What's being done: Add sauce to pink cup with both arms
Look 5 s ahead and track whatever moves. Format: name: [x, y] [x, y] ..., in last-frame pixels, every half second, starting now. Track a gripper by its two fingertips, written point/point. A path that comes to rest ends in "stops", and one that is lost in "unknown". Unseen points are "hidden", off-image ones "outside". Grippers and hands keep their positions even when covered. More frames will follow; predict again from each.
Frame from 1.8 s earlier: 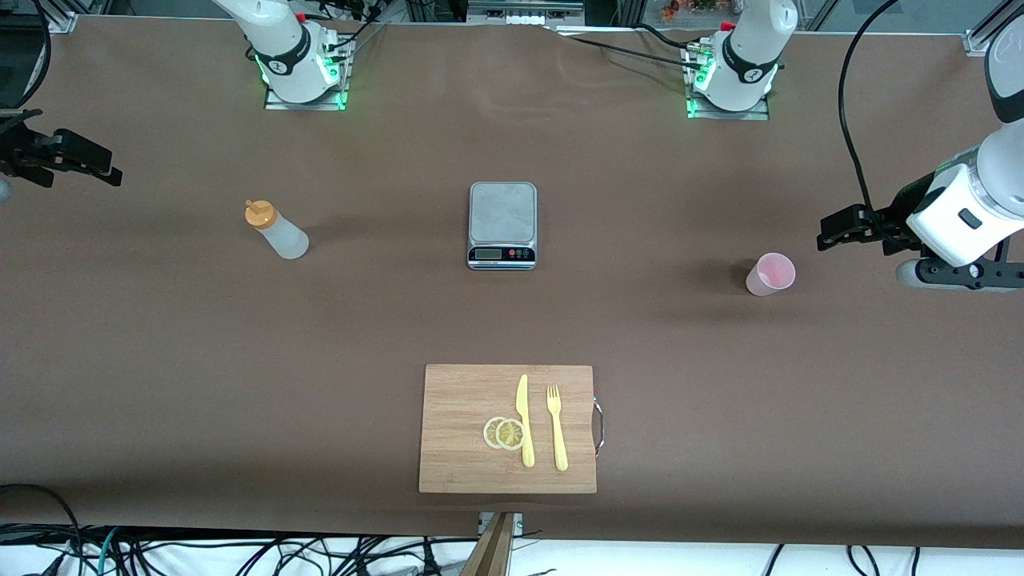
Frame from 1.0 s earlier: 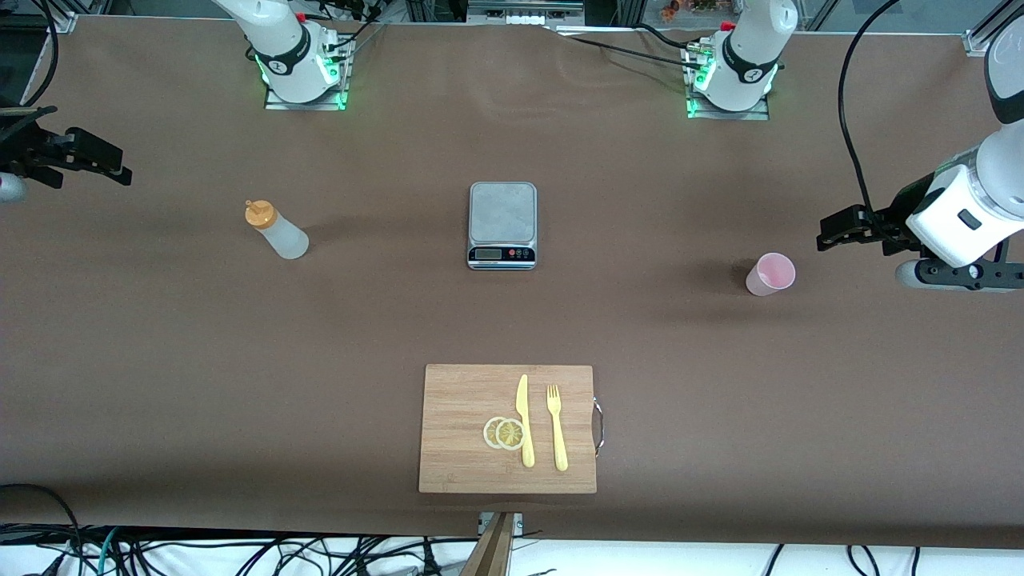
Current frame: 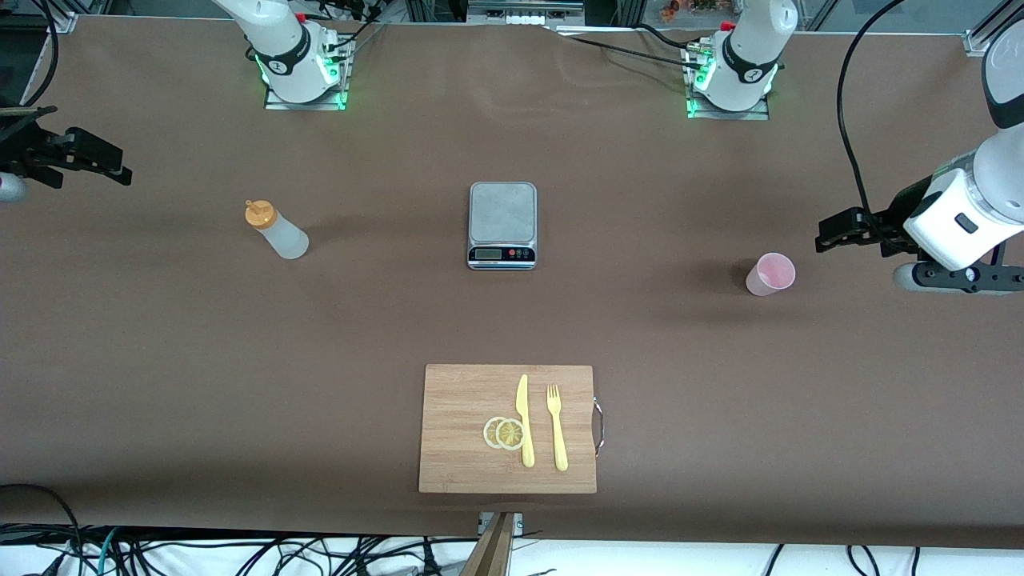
pink cup: [771, 274] [771, 274] [771, 274] [771, 274] [771, 274] [772, 275] [772, 276] [769, 276] [696, 270] [627, 261] [579, 241]
robot's left gripper: [819, 245]/[879, 249] [812, 252]/[869, 255] [806, 271]/[858, 276] [806, 278]/[853, 284] [792, 283]/[835, 288] [779, 278]/[820, 282] [780, 276]/[803, 278] [789, 278]/[791, 278] [753, 285]/[755, 285] [637, 255]/[639, 255] [557, 218]/[559, 218]

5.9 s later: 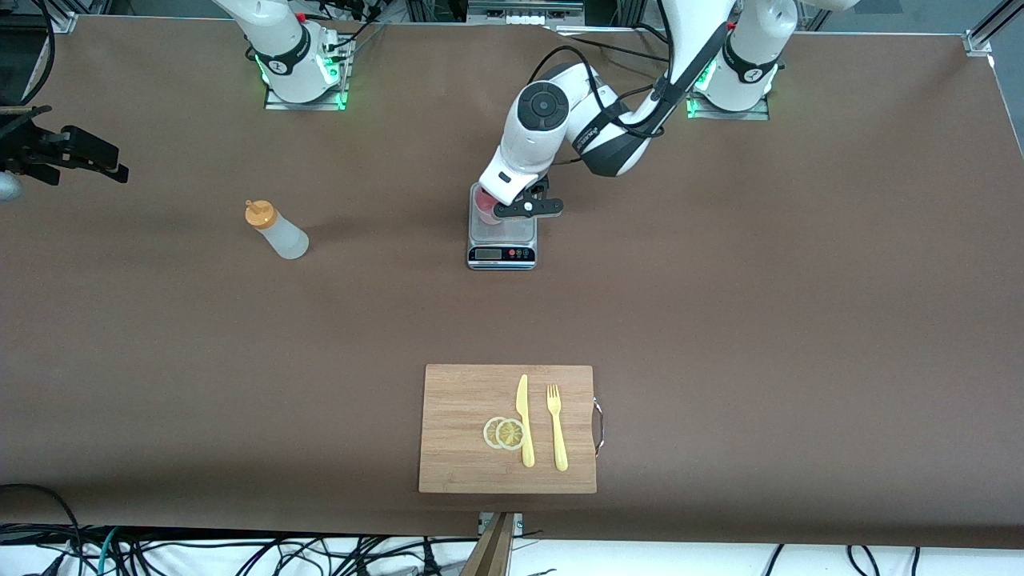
robot's left gripper: [507, 197]/[508, 197] [511, 203]/[513, 203] [499, 204]/[526, 201] [493, 194]/[538, 189] [598, 233]/[651, 233] [750, 256]/[806, 263] [816, 248]/[873, 253] [828, 248]/[885, 252] [828, 253]/[885, 256] stops
robot's right gripper: [59, 178]/[123, 177] [60, 178]/[123, 176] [60, 178]/[123, 176] [60, 178]/[123, 176] [60, 178]/[123, 176] [84, 174]/[146, 169] [142, 172]/[195, 156] [142, 206]/[175, 172] [174, 227]/[184, 183] [216, 239]/[212, 194] [245, 247]/[241, 205]

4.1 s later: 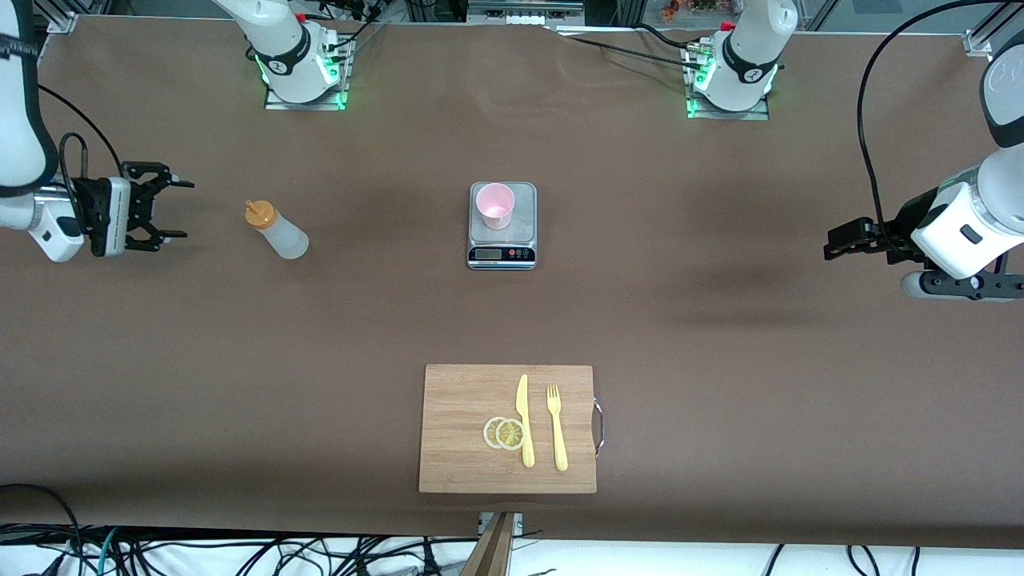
sauce bottle with orange cap: [278, 230] [278, 230] [278, 230] [278, 230] [278, 230] [278, 230] [293, 236] [318, 242] [357, 232] [382, 224] [405, 217]
robot's right gripper: [186, 233]/[192, 187] [220, 240]/[215, 195] [252, 248]/[247, 207] [269, 247]/[263, 208] [287, 247]/[279, 210] [296, 236]/[291, 217] [304, 235]/[298, 220] [338, 245]/[331, 229] [377, 241]/[372, 226] [406, 237]/[404, 222] [403, 230]/[402, 214]

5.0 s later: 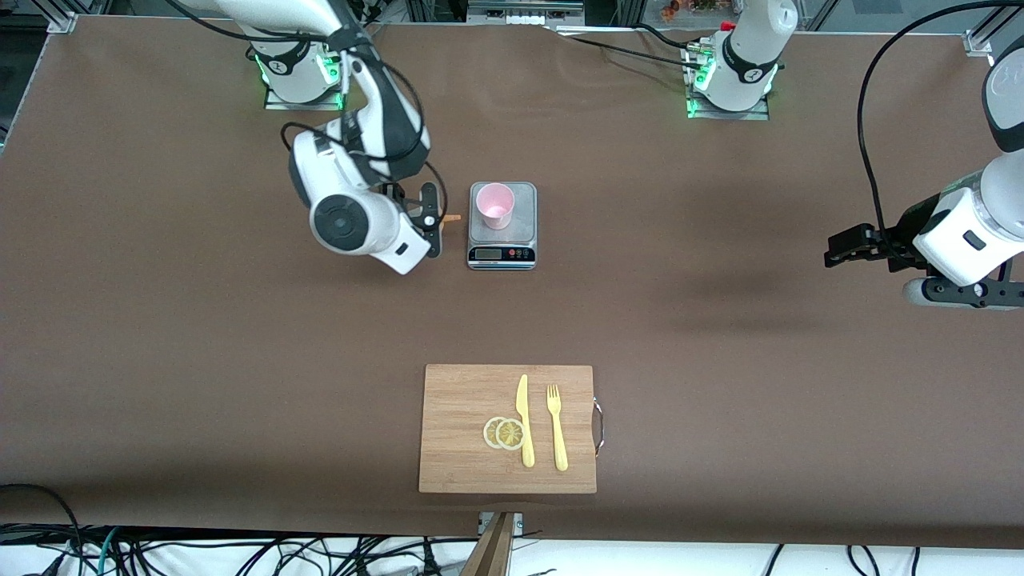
sauce bottle with orange cap: [405, 218] [412, 207] [422, 196] [429, 190] [428, 190] [427, 189] stops
robot's right gripper: [403, 231]/[402, 215] [413, 216]/[414, 201] [420, 208]/[421, 193] stops

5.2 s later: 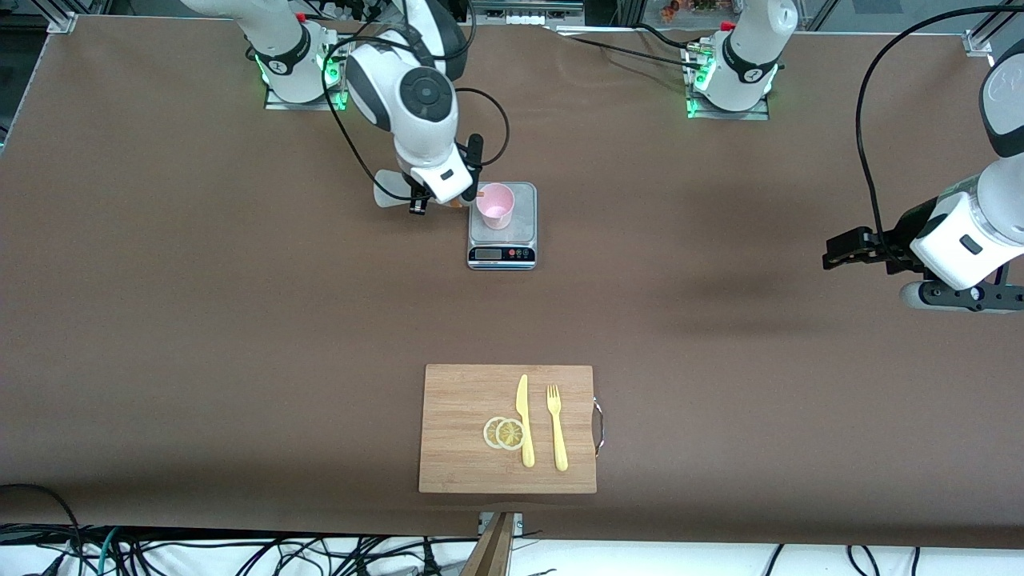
sauce bottle with orange cap: [416, 192] [404, 204] [381, 216] [354, 223] [331, 228] [322, 245] [313, 261] [307, 267] stops
robot's right gripper: [419, 206]/[422, 193] [410, 216]/[412, 202] [390, 230]/[391, 215] [368, 234]/[366, 219] [347, 231]/[343, 217] [326, 237]/[321, 224] [328, 260]/[322, 247] [324, 273]/[314, 249] [284, 279]/[268, 239] [232, 283]/[221, 236] [208, 273]/[202, 224]

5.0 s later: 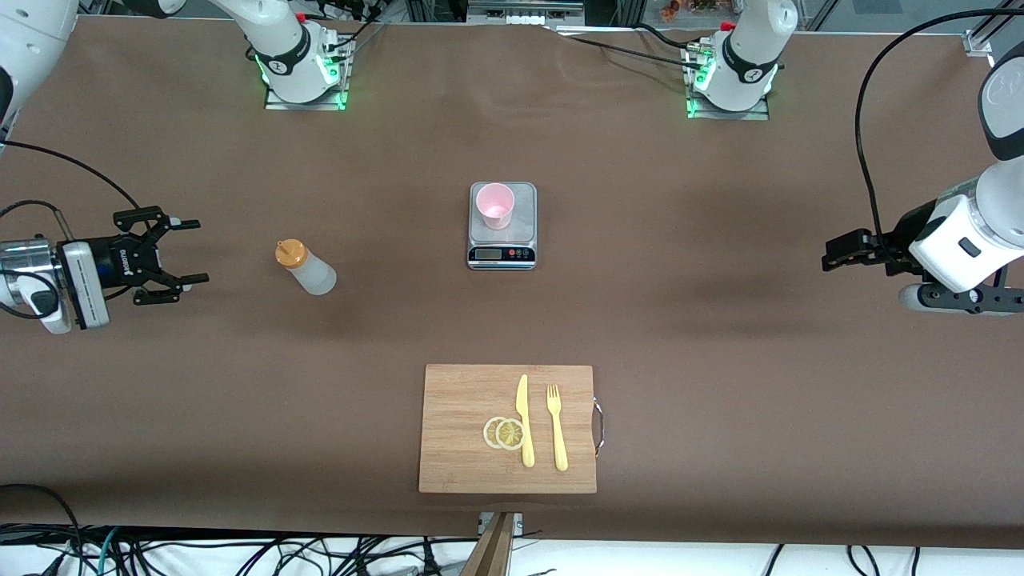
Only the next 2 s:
robot's right gripper: [208, 274]/[201, 225] [182, 263]/[202, 221] [122, 213]/[171, 190] [106, 183]/[163, 176] [102, 183]/[159, 188]

